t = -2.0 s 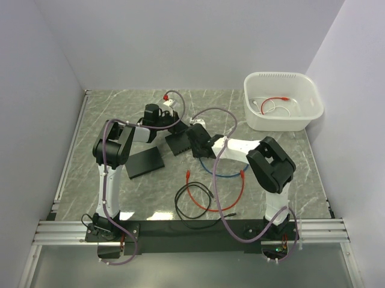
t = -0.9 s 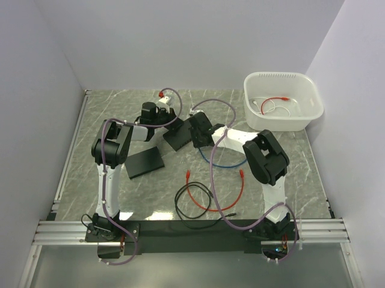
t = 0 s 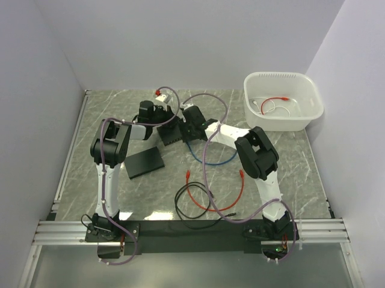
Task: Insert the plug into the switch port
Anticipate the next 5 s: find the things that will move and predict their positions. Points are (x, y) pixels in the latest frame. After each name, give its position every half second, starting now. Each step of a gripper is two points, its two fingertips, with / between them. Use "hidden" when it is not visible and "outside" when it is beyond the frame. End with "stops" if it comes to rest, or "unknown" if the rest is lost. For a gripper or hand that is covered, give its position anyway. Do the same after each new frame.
black network switch: (174, 132) (177, 136) (192, 137) stops
blue ethernet cable: (214, 149) (218, 149) (233, 136) stops
coiled black ethernet cable: (199, 205) (199, 205) (199, 205) (199, 205) (199, 205) (199, 205) (199, 205) (199, 205) (200, 205) (202, 205) (212, 197)
robot's left gripper: (180, 120)/(181, 120) (183, 123)/(185, 124) (183, 129)/(184, 129) (178, 131)/(184, 131) (160, 130)/(172, 128) (176, 168)/(189, 170) (195, 174)/(207, 178) (187, 175)/(200, 184) (189, 172)/(201, 181) (196, 176)/(201, 180) (200, 178)/(200, 178)
robot's right gripper: (183, 138)/(191, 135) (184, 141)/(196, 137) (184, 110)/(197, 109) (184, 111)/(198, 110) (190, 139)/(204, 137) (211, 172)/(225, 171) (223, 173)/(237, 175) stops

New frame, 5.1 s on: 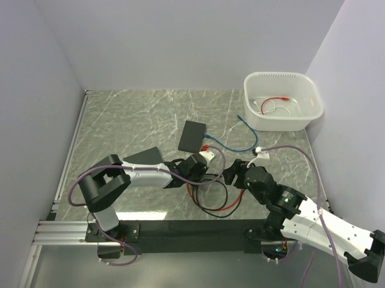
coiled black ethernet cable: (215, 194) (224, 187) (225, 177) (226, 177) (228, 177) (228, 175) (226, 175) (220, 181) (219, 181) (219, 181) (220, 178)
robot's left gripper: (199, 177)/(199, 177) (204, 170)/(204, 170) (205, 163)/(205, 163) (207, 163)/(207, 163) (209, 163)/(209, 163) (208, 166)/(215, 166) (179, 157)/(189, 158) (186, 166)/(197, 167) (187, 161)/(197, 162) (191, 160)/(199, 160) (198, 158)/(198, 158)
robot's right gripper: (223, 171)/(236, 172) (213, 160)/(224, 161) (216, 153)/(224, 155) (218, 146)/(223, 148) (220, 145)/(222, 145) (219, 144)/(220, 144) (203, 156)/(205, 155) (196, 166)/(197, 165) stops

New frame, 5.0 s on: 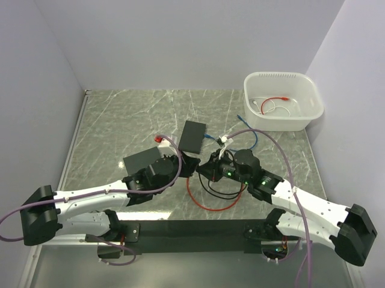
black network switch: (144, 163) (144, 163) (144, 163) (144, 163) (144, 163) (144, 163) (144, 163) (144, 163) (147, 161) (155, 159) (161, 157)
robot's left gripper: (198, 158)/(198, 158) (190, 160)/(190, 160) (190, 158)/(191, 158) (193, 158)/(193, 158) (194, 158)/(194, 158) (194, 158)/(194, 158) (187, 161)/(195, 158) (140, 161)/(150, 150) (124, 174)/(133, 161) (145, 172)/(153, 162) (141, 164)/(150, 154)
robot's right gripper: (196, 169)/(197, 168) (196, 165)/(202, 161) (196, 167)/(199, 164) (194, 167)/(197, 165) (193, 167)/(196, 165) (193, 167)/(194, 166) (195, 166)/(196, 165) (201, 165)/(202, 164) (204, 166)/(205, 165) (204, 167)/(205, 167) (203, 171)/(204, 171)

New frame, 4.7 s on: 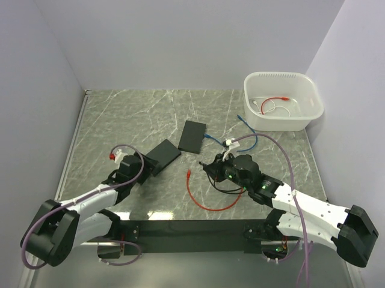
coiled black ethernet cable: (225, 175) (222, 177) (212, 170) (206, 165) (202, 164) (201, 164) (201, 163) (200, 163) (201, 161) (201, 159) (199, 154)
robot's left gripper: (149, 172)/(157, 161) (134, 154)/(146, 144) (147, 141)/(156, 136) (160, 143)/(164, 140) (162, 143)/(166, 141) (163, 143)/(166, 141) (164, 142)/(167, 141) (165, 141)/(167, 140) (166, 140)/(168, 139) (167, 139)/(169, 139) (167, 136)/(169, 136)
robot's right gripper: (204, 167)/(205, 167) (199, 174)/(200, 173) (189, 168)/(190, 168) (183, 166)/(184, 166) (178, 166)/(179, 165) (178, 166)/(179, 165) (178, 165)/(179, 164) (177, 164)/(178, 164) (178, 162)/(179, 162) (179, 161)/(180, 160) (178, 156)/(179, 155)

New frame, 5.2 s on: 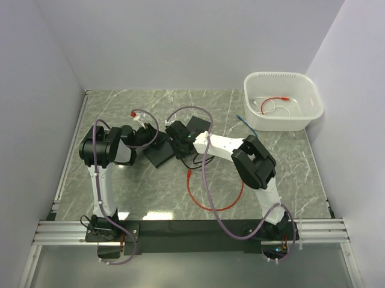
robot's left gripper: (168, 135)/(169, 135) (168, 132)/(169, 132) (162, 132)/(166, 132) (155, 134)/(162, 131) (144, 132)/(152, 128) (141, 138)/(149, 135) (140, 141)/(148, 138) (139, 143)/(148, 140) (148, 145)/(156, 145) (176, 168)/(180, 172) (191, 179)/(194, 184)
robot's right gripper: (179, 156)/(179, 155) (178, 151)/(179, 151) (176, 150)/(178, 149) (176, 137)/(186, 133) (191, 176)/(197, 174) (181, 185)/(186, 183) (185, 185)/(190, 183) (186, 186)/(186, 186) (198, 196)/(198, 196) stops

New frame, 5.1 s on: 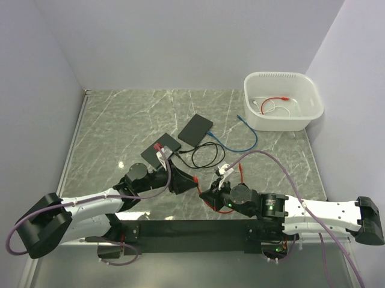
red ethernet cable: (220, 192) (220, 192) (223, 193) (226, 195) (234, 215) (232, 218) (230, 218) (232, 216) (230, 216) (226, 213) (227, 211)
robot's left gripper: (194, 178)/(198, 183) (197, 174)/(199, 176) (200, 177)/(200, 178) (192, 186)/(192, 186) (191, 194)/(191, 194) (193, 194)/(193, 194) (192, 193)/(192, 194) (192, 191)/(192, 191) (191, 191)/(191, 191) (186, 170)/(179, 192) (184, 147)/(191, 159)
robot's right gripper: (200, 194)/(200, 194) (201, 194)/(201, 194) (199, 194)/(207, 186) (199, 196)/(197, 187) (195, 202)/(191, 194) (190, 200)/(188, 195) (190, 201)/(186, 196) (187, 202)/(184, 199) (187, 202)/(187, 202) (190, 197)/(190, 197) (181, 181)/(181, 181)

